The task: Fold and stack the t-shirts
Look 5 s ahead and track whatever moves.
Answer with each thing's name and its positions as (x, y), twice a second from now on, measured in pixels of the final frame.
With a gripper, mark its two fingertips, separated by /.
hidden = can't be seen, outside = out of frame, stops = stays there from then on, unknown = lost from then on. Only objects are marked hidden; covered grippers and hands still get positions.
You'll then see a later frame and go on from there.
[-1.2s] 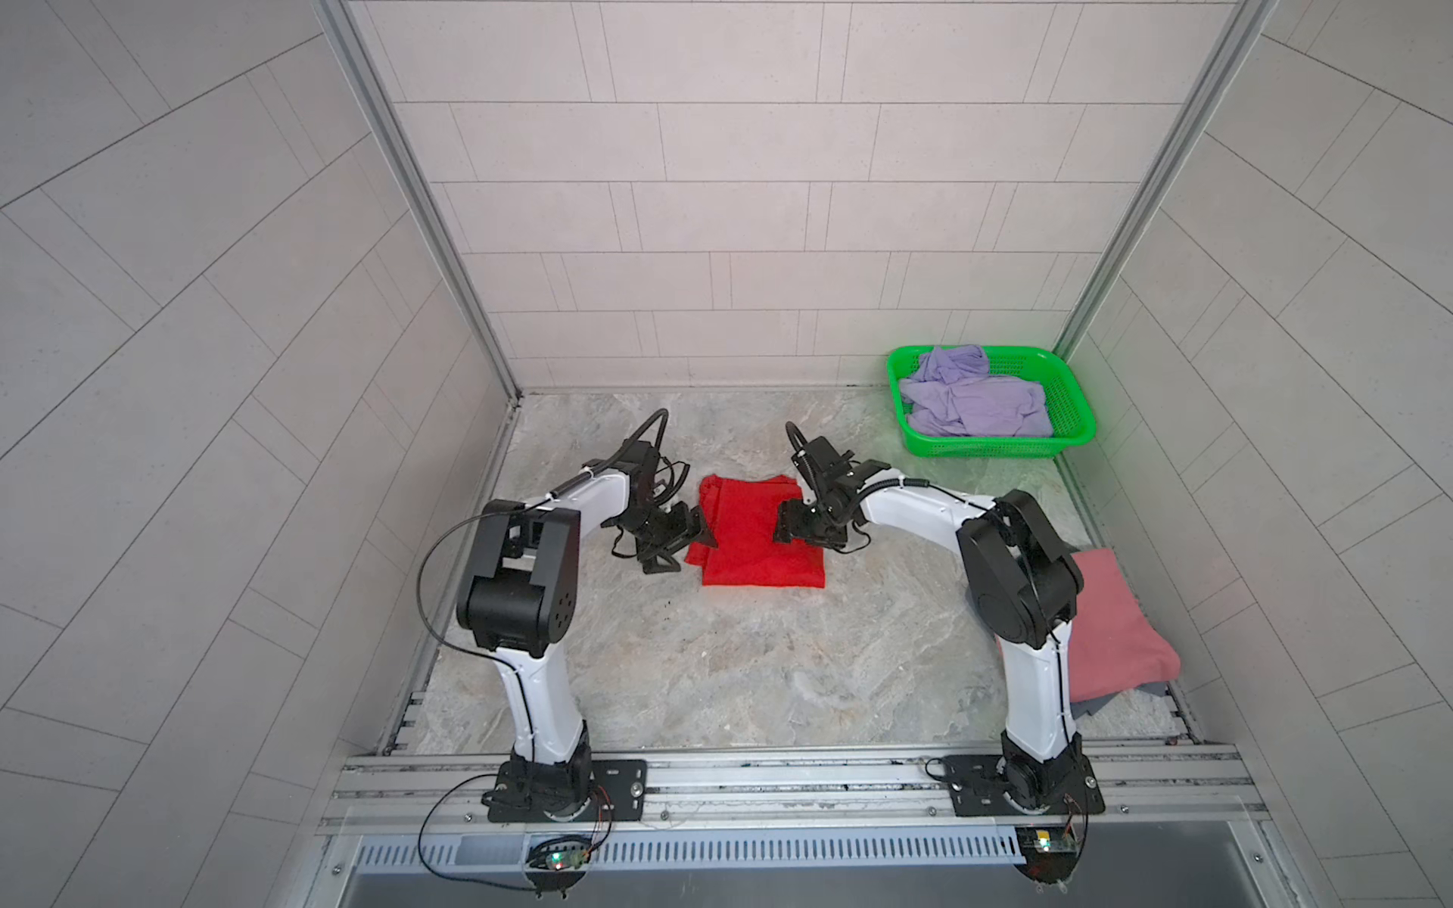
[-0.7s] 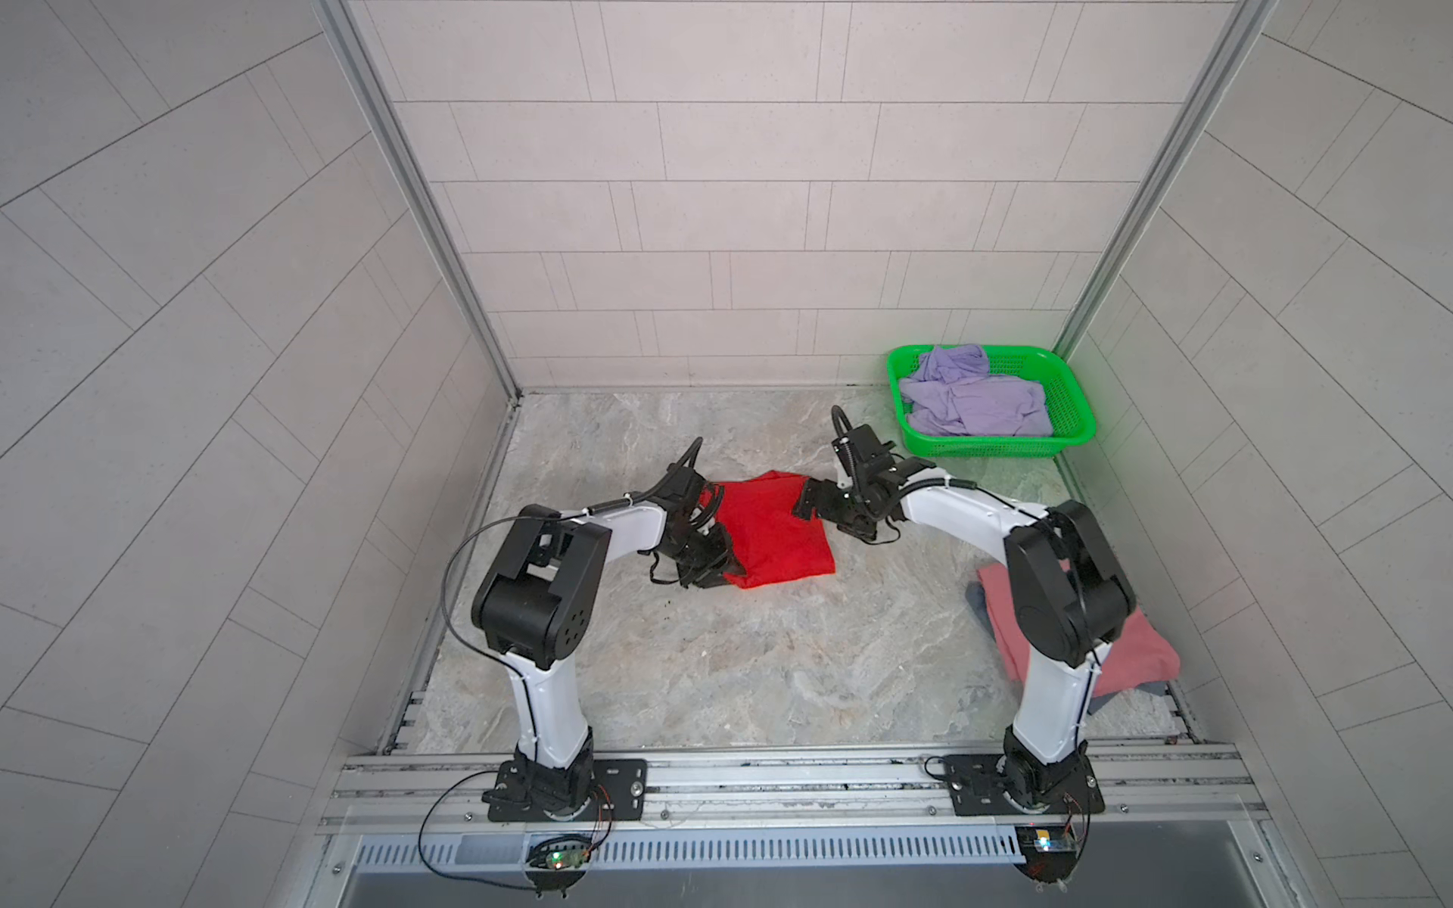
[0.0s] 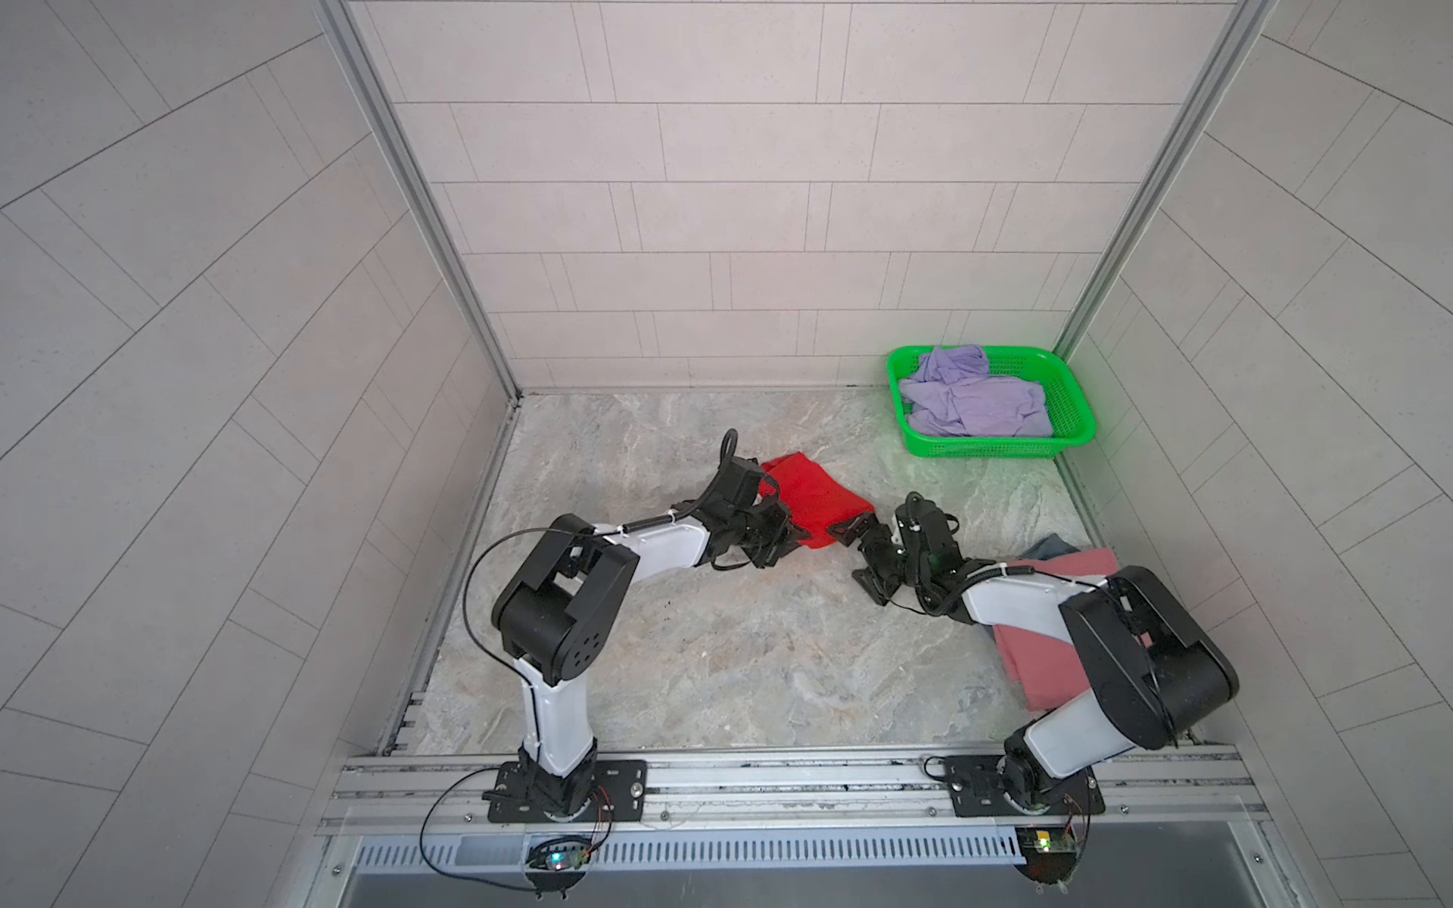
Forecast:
red t-shirt: (806, 499) (813, 508) (878, 529) (947, 540) (1018, 530) (1041, 564) (1045, 568) (1059, 588) (1069, 604) stops
left gripper: (779, 561)/(806, 536) (792, 567)/(820, 543) (752, 562)/(784, 535) (721, 558)/(757, 529) (726, 558)/(762, 531) (732, 558)/(768, 530) (736, 553)/(771, 526) (743, 550)/(777, 523) (736, 532)/(768, 506) (666, 465)/(679, 442) (612, 489)/(604, 450)
right gripper: (858, 577)/(833, 531) (842, 563)/(820, 520) (909, 542)/(903, 516) (979, 518)/(985, 506) (1049, 503)/(1056, 492) (1078, 555)/(1085, 545) (1086, 559)/(1093, 548) (1117, 602)/(1089, 573) (1120, 594)/(1088, 554) (1051, 579)/(1033, 547) (950, 496)/(962, 465)

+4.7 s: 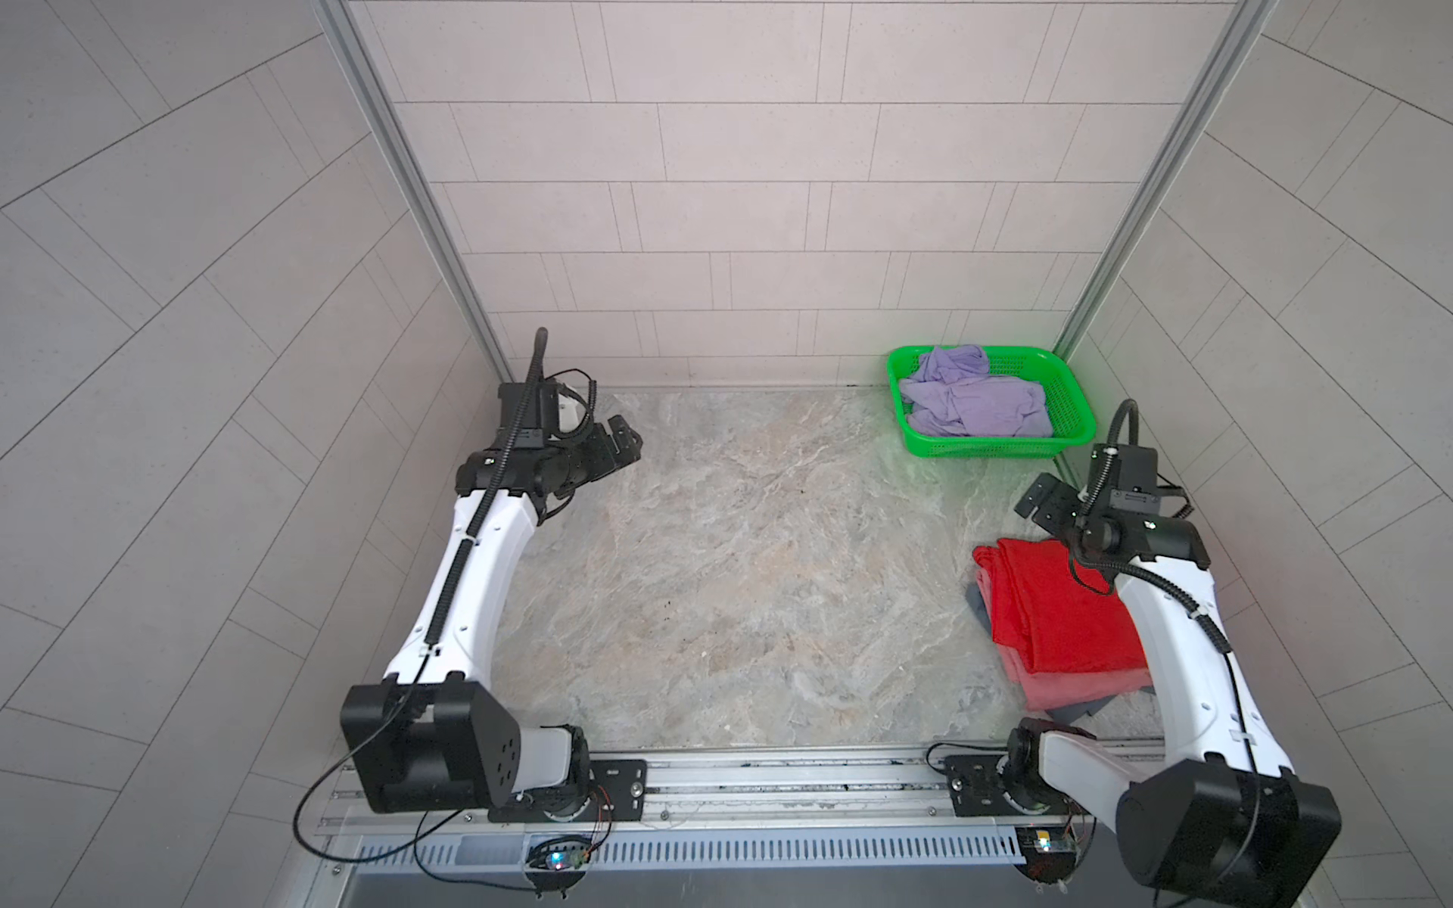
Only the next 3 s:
left gripper: (633, 459)/(624, 420) (597, 508)/(590, 470) (579, 529)/(609, 520) (595, 524)/(624, 515) stops
right gripper: (1017, 511)/(1040, 479) (906, 486)/(910, 456) (933, 518)/(935, 486) (960, 547)/(967, 520) (949, 545)/(956, 515) (938, 543)/(944, 510) (935, 543)/(942, 508)

